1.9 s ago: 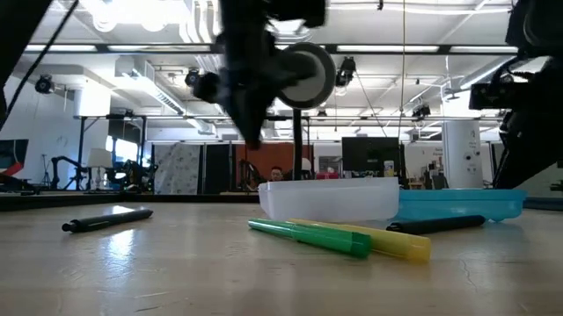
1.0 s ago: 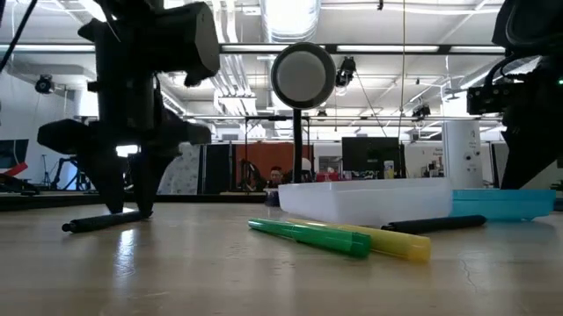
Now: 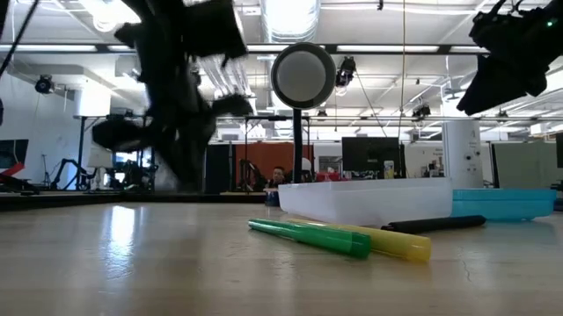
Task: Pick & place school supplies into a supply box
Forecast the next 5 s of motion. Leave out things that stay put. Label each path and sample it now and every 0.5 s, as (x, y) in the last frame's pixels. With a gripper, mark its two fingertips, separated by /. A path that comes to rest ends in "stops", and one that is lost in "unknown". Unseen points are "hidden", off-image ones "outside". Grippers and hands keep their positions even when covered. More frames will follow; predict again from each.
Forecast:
black pen: (179, 186) (306, 135) hidden hidden hidden hidden hidden hidden hidden hidden hidden
black pen: hidden hidden hidden hidden hidden hidden hidden hidden hidden (12, 231) (165, 179)
robot's left gripper: (197, 190)/(198, 190) (306, 136)/(307, 135) (309, 177)/(322, 169) (164, 110)/(160, 101) outside outside outside outside outside outside (181, 179)/(182, 178)
robot's right gripper: (458, 109)/(465, 113) (453, 106)/(461, 108) (457, 109)/(465, 110) (458, 114)/(463, 115) (441, 124)/(443, 125) (428, 127)/(430, 126) (428, 130)/(430, 128) (428, 130)/(430, 128) (428, 130)/(430, 128) (428, 130)/(430, 128) (411, 115)/(423, 118)

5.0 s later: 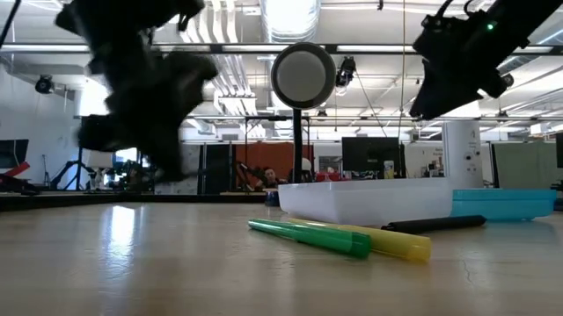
black pen: (165, 179) (301, 143) hidden hidden hidden hidden hidden hidden hidden hidden hidden
robot's left gripper: (181, 179)/(182, 178) (313, 127)/(313, 126) (340, 162)/(350, 150) (109, 100)/(91, 80) outside outside outside outside (286, 143)/(286, 142) (343, 154)/(349, 146) (281, 121)/(290, 110)
robot's right gripper: (411, 115)/(423, 118) (409, 96)/(423, 103) (419, 104)/(432, 107) (421, 107)/(431, 108) (423, 110)/(433, 111) (423, 111)/(433, 112) (425, 117)/(434, 118) (426, 120)/(436, 120) (421, 116)/(438, 123) (422, 116)/(438, 121) (438, 127)/(441, 129)

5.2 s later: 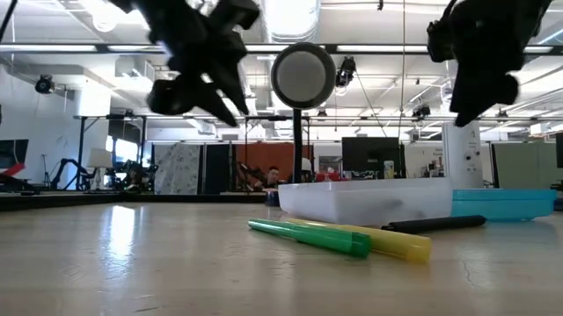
black pen: (435, 225) (435, 225) (435, 225) (435, 225) (435, 225) (435, 225) (436, 225) (421, 195) (354, 140) hidden hidden
white supply box with blue lid: (417, 203) (417, 203) (417, 203) (405, 202) (394, 202) (384, 201) stops
robot's left gripper: (238, 121)/(247, 112) (186, 125)/(193, 113) (172, 120)/(178, 108) (179, 122)/(186, 111) (183, 122)/(190, 111) (184, 121)/(190, 111) (183, 122)/(190, 111) (183, 122)/(190, 111) (185, 122)/(192, 112) (184, 121)/(191, 111) (183, 129)/(192, 118)
robot's right gripper: (453, 113)/(457, 125) (464, 143)/(483, 158) (461, 192)/(480, 199) (429, 197)/(443, 201) (472, 163)/(446, 165) (480, 217)/(442, 212) (483, 247)/(456, 242) (527, 204)/(524, 205) (354, 143)/(355, 144) (347, 156)/(357, 165) (388, 105)/(393, 116)

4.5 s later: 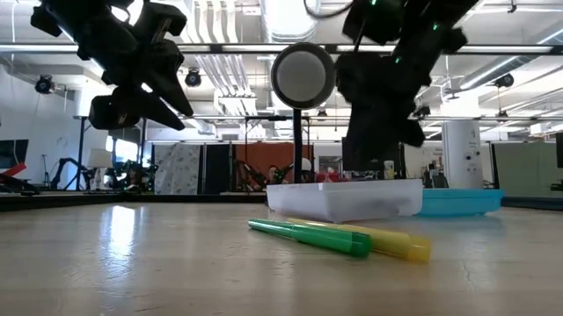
green highlighter: (311, 236) (311, 236) (311, 236) (311, 236) (311, 236) (311, 236) (279, 230) (261, 199) (304, 173) hidden hidden
robot's left gripper: (184, 121)/(191, 111) (183, 129)/(192, 118) (213, 111)/(221, 95) (186, 139)/(176, 128) (264, 160)/(249, 161) (286, 216)/(272, 221) (251, 247)/(244, 248) (257, 141)/(256, 141) (293, 170)/(292, 171) (334, 168)/(330, 172) (289, 150)/(287, 150)
robot's right gripper: (347, 156)/(357, 165) (388, 105)/(393, 116) (418, 109)/(420, 121) (424, 120)/(426, 132) (425, 124)/(427, 134) (436, 130)/(437, 141) (439, 132)/(440, 143) (436, 132)/(437, 142) (432, 129)/(433, 139) (434, 130)/(434, 140) (446, 139)/(442, 146)

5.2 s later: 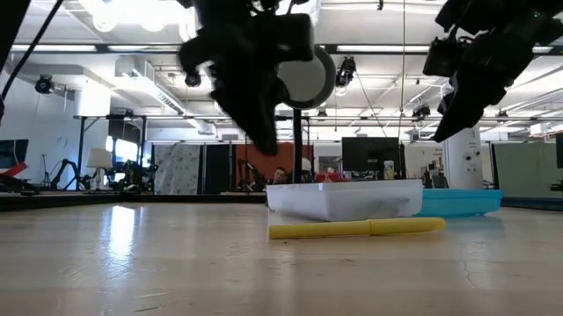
yellow highlighter: (357, 228) (357, 228) (357, 228) (367, 227) (397, 226) (392, 115) (322, 184) hidden hidden hidden hidden
robot's left gripper: (275, 152)/(271, 152) (186, 139)/(182, 134) (153, 149)/(150, 145) (147, 154)/(143, 151) (146, 154)/(142, 151) (169, 144)/(167, 142) (173, 141)/(172, 138) (180, 134)/(181, 128) (193, 80)/(195, 64) outside outside
robot's right gripper: (441, 133)/(436, 141) (467, 118)/(448, 129) (441, 185)/(418, 187) (422, 240)/(400, 233) (443, 227)/(439, 227) (385, 110)/(387, 112) (376, 140)/(387, 151) (425, 115)/(437, 122) (417, 83)/(426, 99) outside outside

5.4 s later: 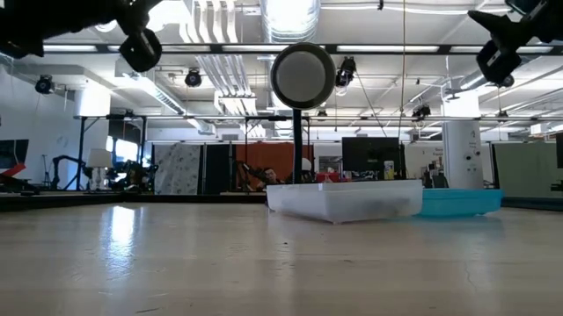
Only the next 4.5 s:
robot's left gripper: outside (172, 34)/(168, 21) (161, 91)/(158, 80) (145, 94)/(141, 83) (147, 65)/(144, 54) (146, 59)/(143, 48) (146, 86)/(144, 77) (146, 92)/(145, 83) (150, 81)/(150, 70) (152, 57)/(151, 47)
robot's right gripper: outside/(470, 13) (461, 30)/(449, 50) (457, 64)/(448, 81) (458, 59)/(449, 76) (458, 60)/(449, 75) (458, 60)/(449, 75) (458, 60)/(449, 75) (455, 64)/(446, 77) (442, 41)/(443, 35) (469, 27)/(469, 37)

